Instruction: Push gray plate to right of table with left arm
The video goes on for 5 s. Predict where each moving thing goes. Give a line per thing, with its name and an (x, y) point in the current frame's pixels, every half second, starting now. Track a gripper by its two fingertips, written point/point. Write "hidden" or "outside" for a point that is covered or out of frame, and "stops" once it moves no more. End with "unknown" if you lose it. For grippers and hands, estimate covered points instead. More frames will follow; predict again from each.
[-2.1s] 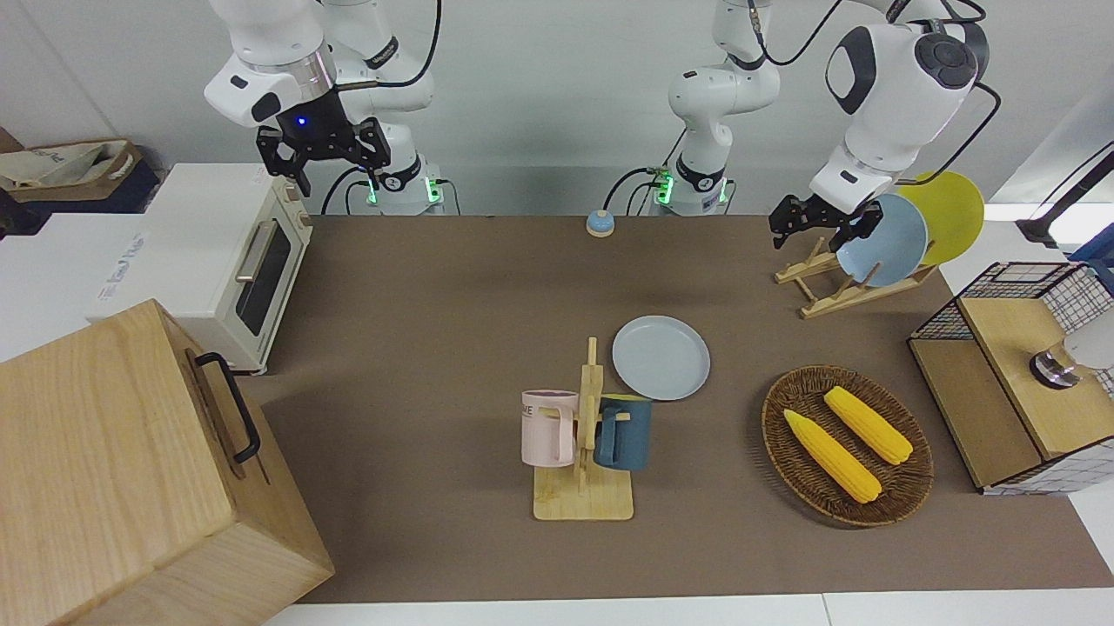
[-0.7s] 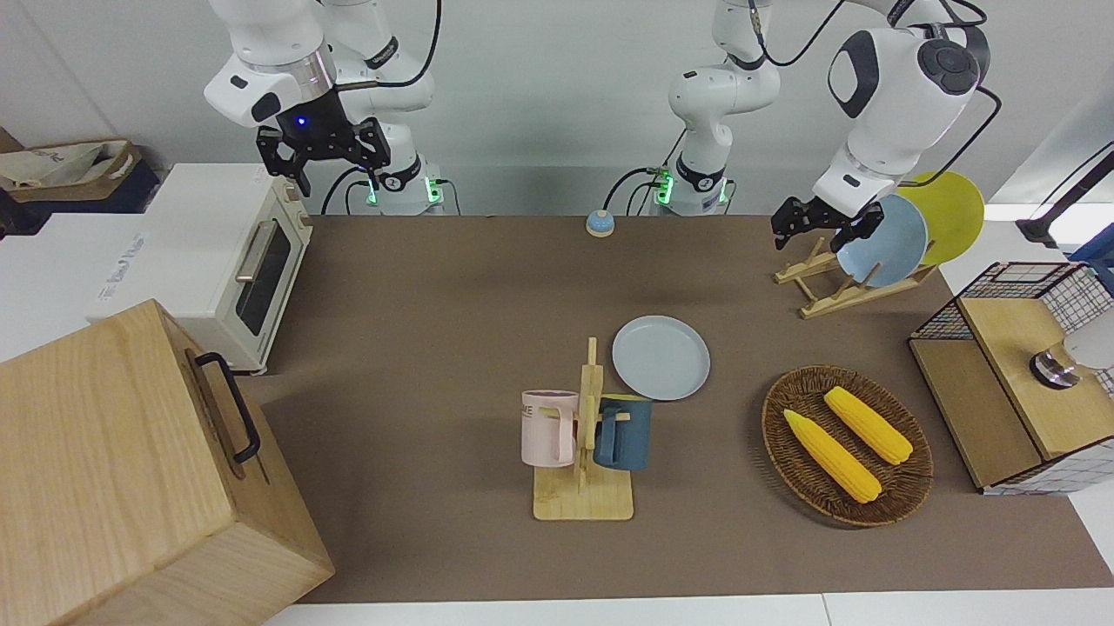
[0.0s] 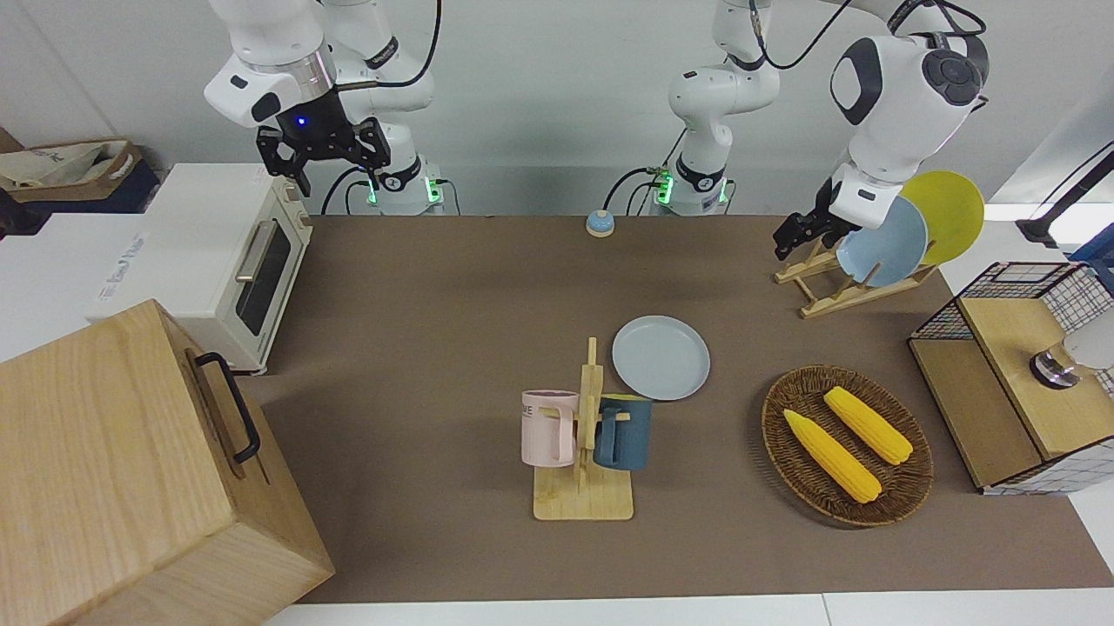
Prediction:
gray plate: (661, 356) (661, 356) (661, 356) (661, 356) (661, 356) (661, 356) (661, 356) (662, 356) (663, 356) (644, 353) (615, 347)
robot's left gripper: (781, 256)/(824, 245) (775, 269)/(812, 253) (759, 289)/(794, 271) (731, 306)/(764, 287) (717, 314)/(750, 297) (697, 330)/(729, 312) (682, 341)/(713, 323) (692, 338)/(696, 335) (693, 337)/(694, 336) (673, 333)/(674, 333) (647, 327)/(648, 326)

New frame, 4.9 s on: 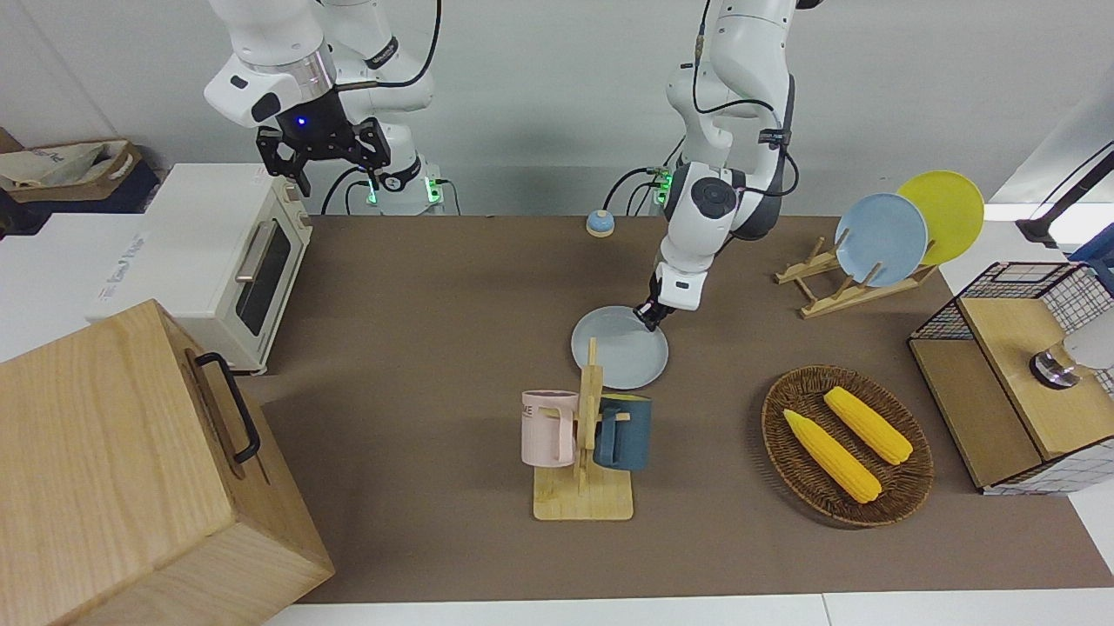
gray plate: (620, 348) (582, 344) (540, 344) (505, 348) (479, 346) (451, 344) (441, 344) stops
robot's left gripper: (651, 328)/(652, 327) (612, 323)/(613, 322) (570, 322)/(571, 322) (536, 326)/(537, 325) (511, 324)/(512, 323) (482, 324)/(483, 323) (478, 324)/(479, 323) (469, 334)/(493, 320) (475, 331)/(511, 309) (535, 314)/(579, 295) (601, 288)/(649, 271)

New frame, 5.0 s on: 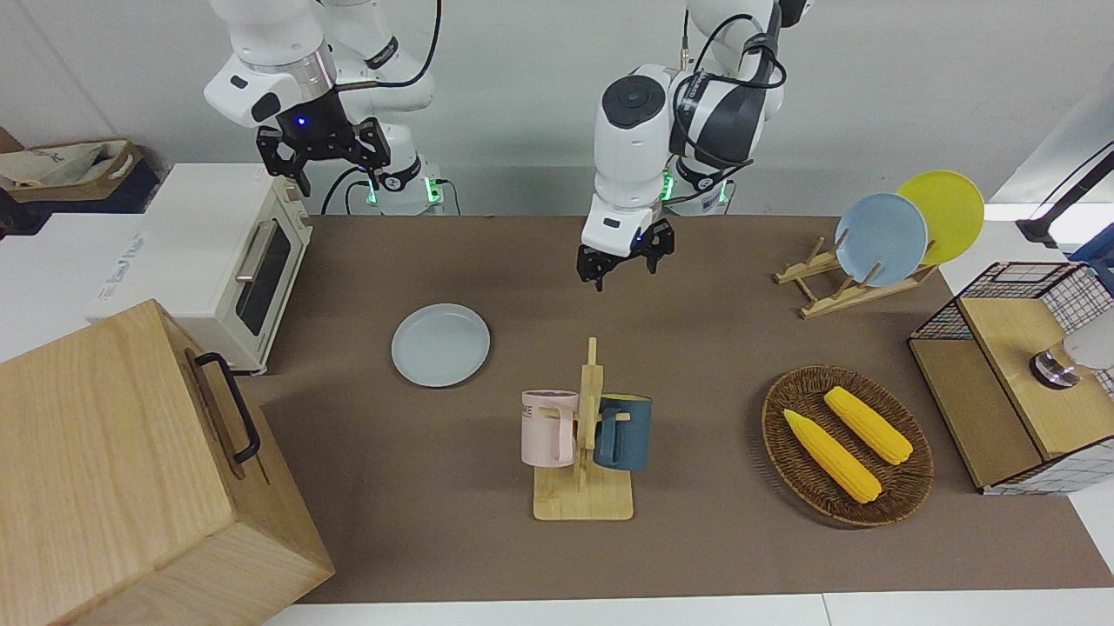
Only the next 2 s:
robot's left gripper: (601, 288)/(649, 271) (671, 275)/(722, 263) (745, 249)/(799, 244) (779, 241)/(831, 241) (765, 243)/(816, 244)

